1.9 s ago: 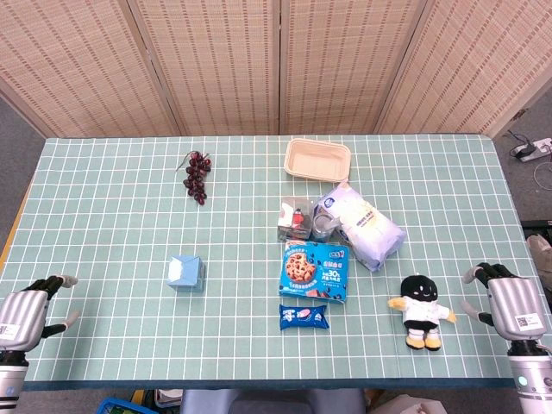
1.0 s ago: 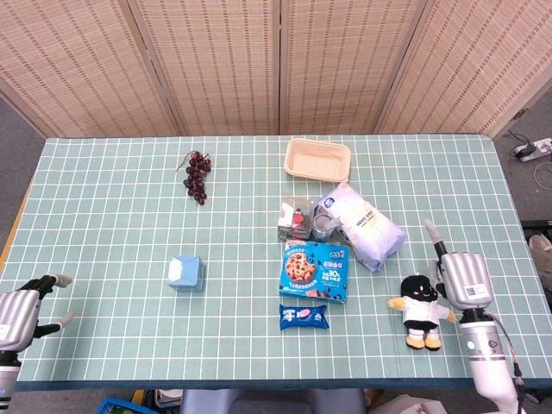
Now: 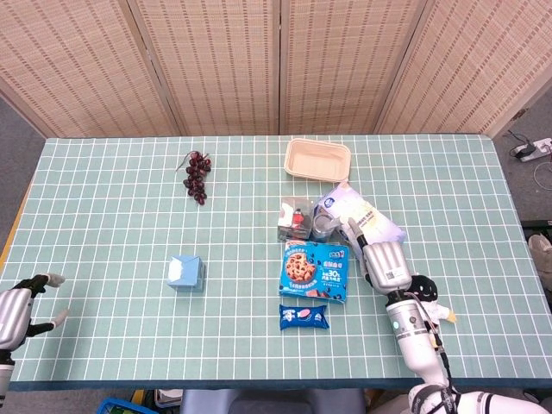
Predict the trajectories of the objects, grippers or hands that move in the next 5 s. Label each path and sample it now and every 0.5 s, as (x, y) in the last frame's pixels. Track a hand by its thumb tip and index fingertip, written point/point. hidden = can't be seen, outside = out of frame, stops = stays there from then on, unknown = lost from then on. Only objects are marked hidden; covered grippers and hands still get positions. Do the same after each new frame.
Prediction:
clear test tube with white cap: (331, 225) (326, 227) (323, 226) (325, 227) (325, 228) (325, 228) (326, 228) (325, 227) (322, 227) (312, 232) (313, 237)
right robot hand: (362, 259)/(350, 219) (347, 257)/(334, 218) (343, 254)/(324, 212) (342, 255)/(333, 208) (332, 242)/(334, 209) (326, 235)/(329, 215) (324, 233)/(328, 218) (321, 231)/(325, 218) (317, 232)/(321, 221) (312, 239)/(317, 226) (314, 250)/(311, 232)

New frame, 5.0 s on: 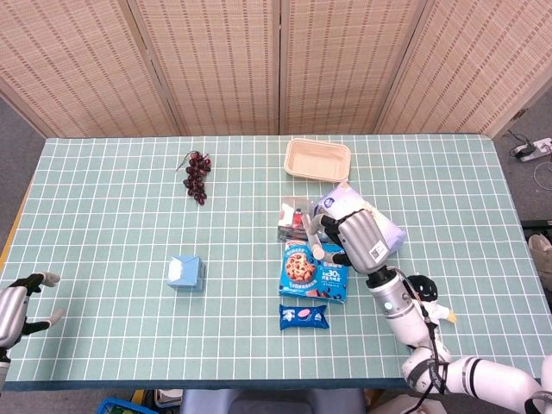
clear test tube with white cap: (313, 237) (307, 250) (305, 251) (308, 248) (310, 247) (309, 252) (315, 247) (323, 241) (324, 238) (337, 225) (348, 222)
right robot hand: (314, 250)/(311, 232) (306, 255)/(309, 241) (303, 257)/(306, 244) (307, 256)/(307, 242) (308, 256)/(309, 241) (307, 257)/(310, 245) (312, 253)/(315, 240) (319, 248)/(323, 235) (320, 244)/(325, 231) (334, 232)/(343, 223) (343, 226)/(351, 214)

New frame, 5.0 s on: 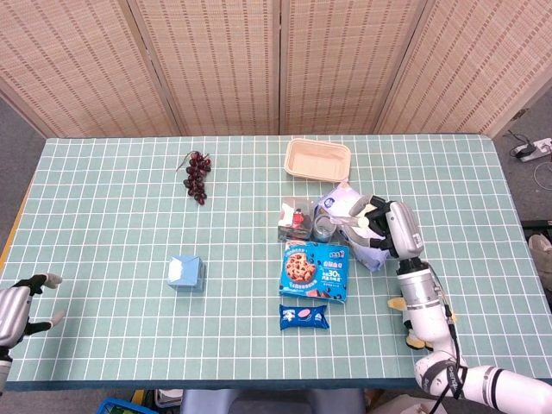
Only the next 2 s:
clear test tube with white cap: (348, 222) (342, 227) (340, 228) (336, 228) (336, 222)
right robot hand: (343, 226)/(351, 214) (336, 231)/(343, 219) (337, 232)/(343, 221) (335, 233)/(341, 220) (336, 240)/(341, 202)

